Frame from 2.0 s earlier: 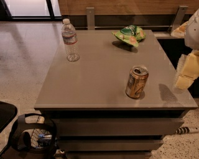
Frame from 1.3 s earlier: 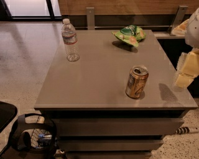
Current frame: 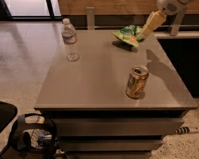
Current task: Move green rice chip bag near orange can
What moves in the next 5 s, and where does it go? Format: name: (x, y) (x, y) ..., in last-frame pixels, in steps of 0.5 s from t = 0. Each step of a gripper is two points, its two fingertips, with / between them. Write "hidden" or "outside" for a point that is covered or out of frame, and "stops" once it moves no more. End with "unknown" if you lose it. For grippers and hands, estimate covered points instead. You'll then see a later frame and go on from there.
green rice chip bag: (130, 35) (130, 35) (130, 35) (130, 35) (130, 35) (129, 35) (127, 34) (125, 34) (123, 33) (123, 33) (122, 31)
robot gripper with yellow fingers: (142, 37)/(156, 7) (138, 39)/(153, 11) (135, 41)/(150, 15) (132, 44)/(148, 20) (128, 48)/(145, 25) (124, 47)/(139, 28) (119, 45)/(132, 29) (119, 43)/(128, 30) (121, 40)/(126, 32) (121, 40)/(126, 32) (122, 37)/(125, 30)

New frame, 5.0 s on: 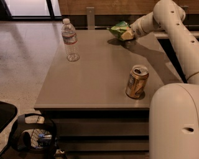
green rice chip bag: (122, 31) (121, 29) (119, 25) (117, 23) (114, 21) (111, 27) (109, 33) (105, 40) (100, 46) (98, 47) (97, 49)
robot gripper with yellow fingers: (122, 37)/(125, 30) (121, 33)/(124, 27) (121, 29)/(123, 22) (119, 27)/(121, 20) (118, 25)/(119, 18) (117, 30)/(118, 22) (118, 36)/(118, 27) (114, 43)/(113, 33) (109, 49)/(108, 37) (108, 50)/(106, 38) (106, 51)/(103, 39)

